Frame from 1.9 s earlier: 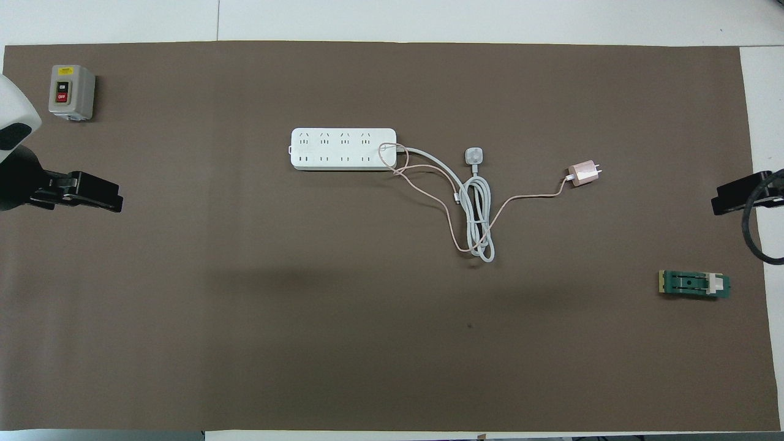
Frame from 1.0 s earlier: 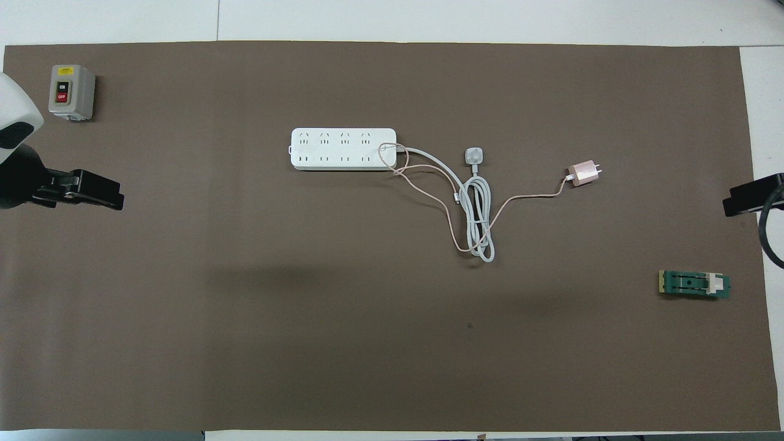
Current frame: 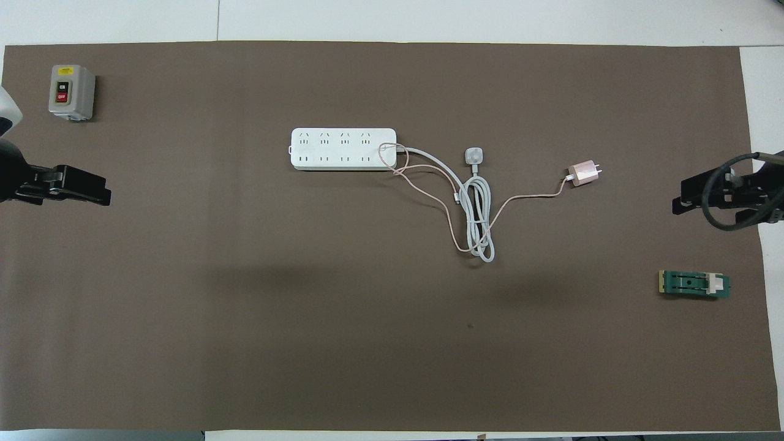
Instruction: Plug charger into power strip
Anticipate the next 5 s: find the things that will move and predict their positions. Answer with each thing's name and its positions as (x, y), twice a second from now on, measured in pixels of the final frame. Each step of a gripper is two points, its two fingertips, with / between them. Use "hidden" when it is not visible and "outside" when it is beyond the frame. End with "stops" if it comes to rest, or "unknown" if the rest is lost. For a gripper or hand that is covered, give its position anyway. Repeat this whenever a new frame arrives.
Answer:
pink charger with cable: (584, 173) (584, 173) (584, 173) (584, 173) (584, 173) (584, 173) (584, 173) (584, 176) (584, 178) (563, 166) (508, 162)
robot's left gripper: (103, 197)/(39, 197) (126, 201)/(62, 198) (178, 188)/(125, 185) (240, 162)/(208, 171) (281, 120)/(273, 141) (298, 105)/(306, 125) (313, 158)/(323, 169) (314, 199)/(324, 212) (325, 200)/(333, 217) (330, 202)/(337, 219) (332, 203)/(340, 219)
robot's right gripper: (731, 220)/(672, 205) (676, 214)/(635, 181) (638, 213)/(612, 173) (615, 196)/(596, 156) (598, 199)/(582, 159) (598, 190)/(582, 151) (594, 195)/(578, 157) (593, 190)/(582, 164) (592, 187)/(583, 166) (572, 172)/(562, 149) (511, 176)/(500, 151)

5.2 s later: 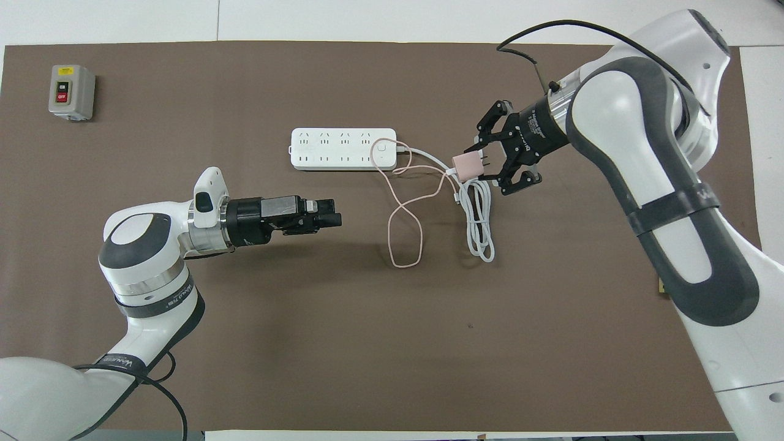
pink charger with cable: (468, 165) (403, 165) (365, 168) (346, 180) (337, 185) (337, 185) (336, 185) (336, 185) (335, 184) (334, 184) (327, 179)
robot's left gripper: (332, 204)/(339, 217) (332, 204)/(339, 215) (332, 204)/(339, 214) (329, 185)/(336, 197) (330, 169)/(337, 181) (330, 174)/(337, 184) (334, 182)/(341, 192) (335, 183)/(342, 193) (343, 187)/(348, 192) (346, 188)/(348, 190) (340, 184)/(342, 186)
robot's right gripper: (479, 179)/(469, 154) (405, 178)/(399, 152) (371, 185)/(368, 158) (355, 196)/(351, 169) (350, 199)/(345, 172) (349, 199)/(345, 172) (348, 199)/(344, 172) (348, 199)/(344, 172) (348, 199)/(344, 172) (348, 199)/(344, 172) (353, 209)/(346, 158)

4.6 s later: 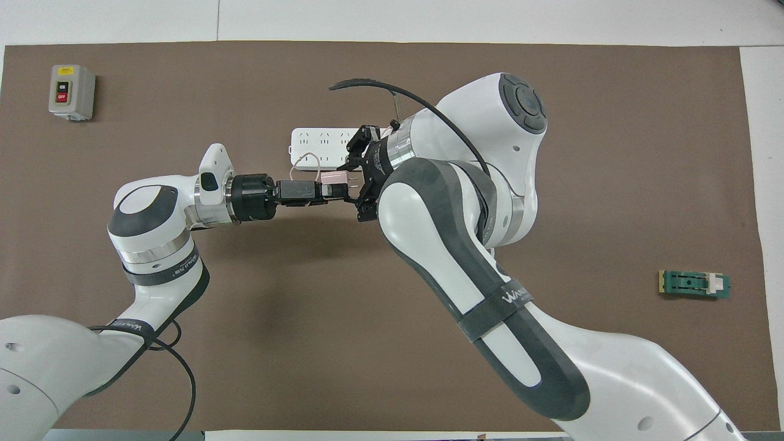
pink charger with cable: (334, 184) (324, 177) (288, 169) (237, 167) (178, 175) (127, 184) (81, 185) (14, 191) (127, 154) (230, 146) hidden
robot's left gripper: (345, 188)/(348, 190) (335, 181)/(338, 183) (298, 173)/(300, 176) (259, 179)/(255, 184) (179, 188)/(169, 194) (137, 201)/(122, 206) (89, 192)/(72, 198) (30, 187)/(9, 199) (145, 141)/(137, 161) (254, 139)/(253, 157) (296, 148)/(296, 164)
robot's right gripper: (348, 199)/(344, 171) (355, 208)/(347, 157) (390, 185)/(385, 133) (484, 175)/(469, 121) (580, 186)/(543, 144) (667, 178)/(613, 163) (734, 175)/(670, 176) (783, 202)/(712, 208) outside/(715, 215) outside/(718, 209) outside/(720, 210)

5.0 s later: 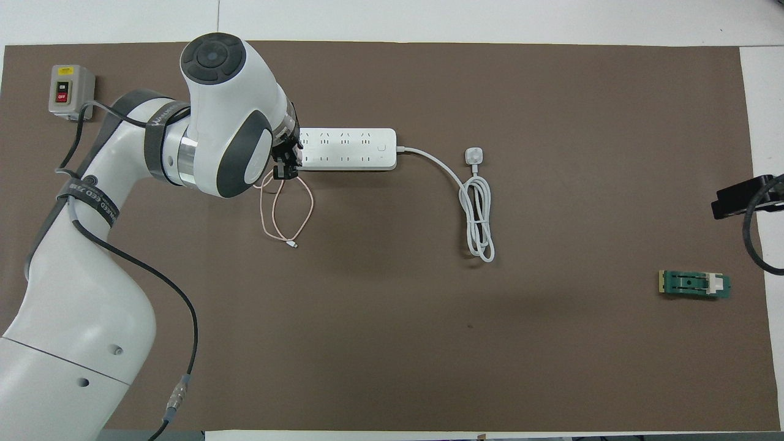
robot's left gripper: (297, 148)/(296, 163) (301, 145)/(300, 160) (302, 147)/(302, 162) (310, 149)/(309, 164) (311, 149)/(310, 164) (307, 148)/(307, 162) (308, 148)/(307, 163) (309, 150)/(308, 165) (309, 151)/(309, 165) (306, 136)/(305, 163) (230, 66)/(235, 121)

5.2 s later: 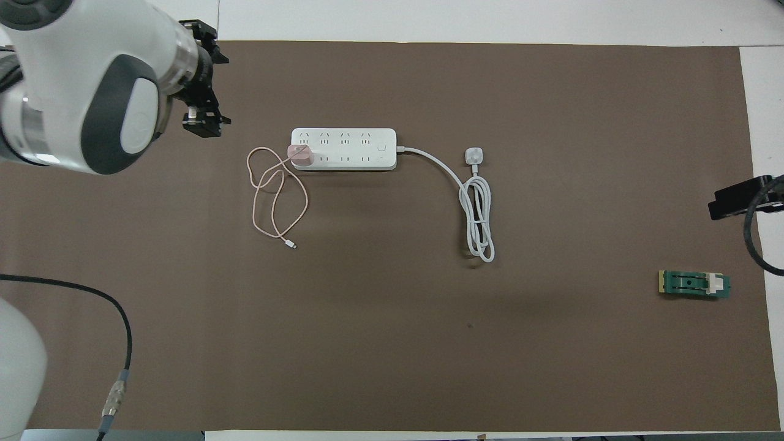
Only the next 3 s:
robot's left gripper: (163, 55)/(158, 115) (62, 72)/(29, 125) (18, 114)/outside (90, 171)/(26, 186) (103, 191)/(38, 196) (116, 201)/(50, 201) (114, 209)/(47, 208)

